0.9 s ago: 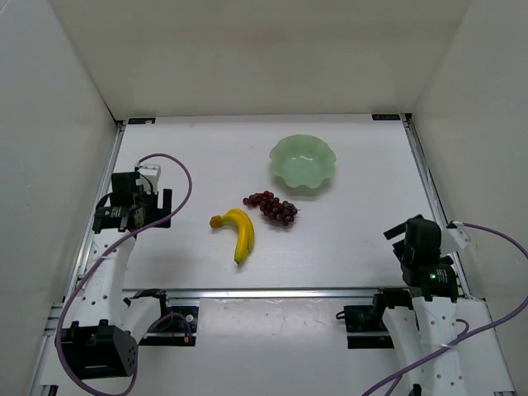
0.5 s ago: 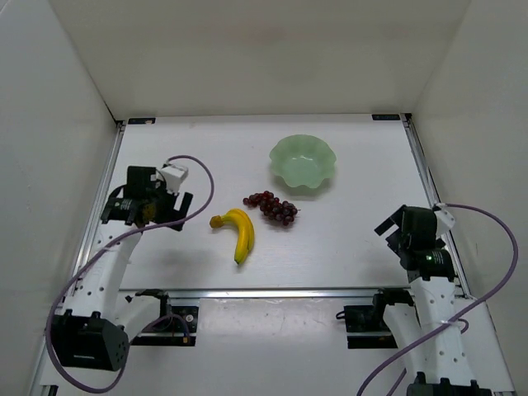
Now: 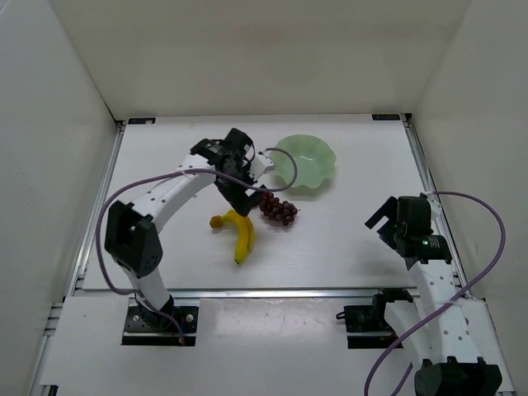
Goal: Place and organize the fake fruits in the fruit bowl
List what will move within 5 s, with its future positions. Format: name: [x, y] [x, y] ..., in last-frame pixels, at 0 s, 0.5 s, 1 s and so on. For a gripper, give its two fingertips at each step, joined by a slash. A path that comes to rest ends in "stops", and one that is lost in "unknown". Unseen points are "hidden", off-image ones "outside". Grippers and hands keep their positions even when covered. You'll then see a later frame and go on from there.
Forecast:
yellow banana bunch: [238, 233] [237, 232] [234, 221] [244, 160] [279, 142] [307, 154] [314, 160] stops
dark red grape bunch: [272, 208] [272, 208] [272, 208] [272, 208] [272, 208] [272, 208] [272, 208] [272, 208] [266, 209] [288, 129] [287, 155]
robot's left gripper: [231, 196]/[247, 215] [233, 234]/[247, 246] [233, 238]/[239, 244] [228, 161]/[235, 168] [284, 150]/[290, 157] [290, 142]/[304, 163] [232, 107]/[256, 128] [155, 165]/[181, 175] [142, 170]/[170, 176] [140, 177]/[168, 181] [137, 183]/[165, 186]
robot's right gripper: [371, 222]/[394, 241] [372, 223]/[395, 244] [373, 225]/[396, 246] [372, 225]/[395, 246] [371, 224]/[394, 244] [353, 222]/[379, 235] [282, 217]/[307, 205] [261, 215]/[279, 198] [261, 208]/[264, 205] [286, 117]/[291, 118] [275, 140]/[297, 148]

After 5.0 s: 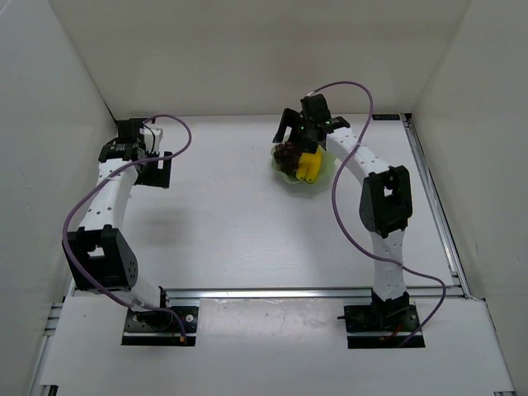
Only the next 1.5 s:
robot's left gripper: [137, 183]/[165, 186] [125, 181]/[153, 181] [114, 197]/[143, 192] [98, 191]/[128, 181]
robot's right gripper: [275, 140]/[297, 148] [322, 107]/[346, 119] [389, 188]/[410, 209] [389, 197]/[410, 218]

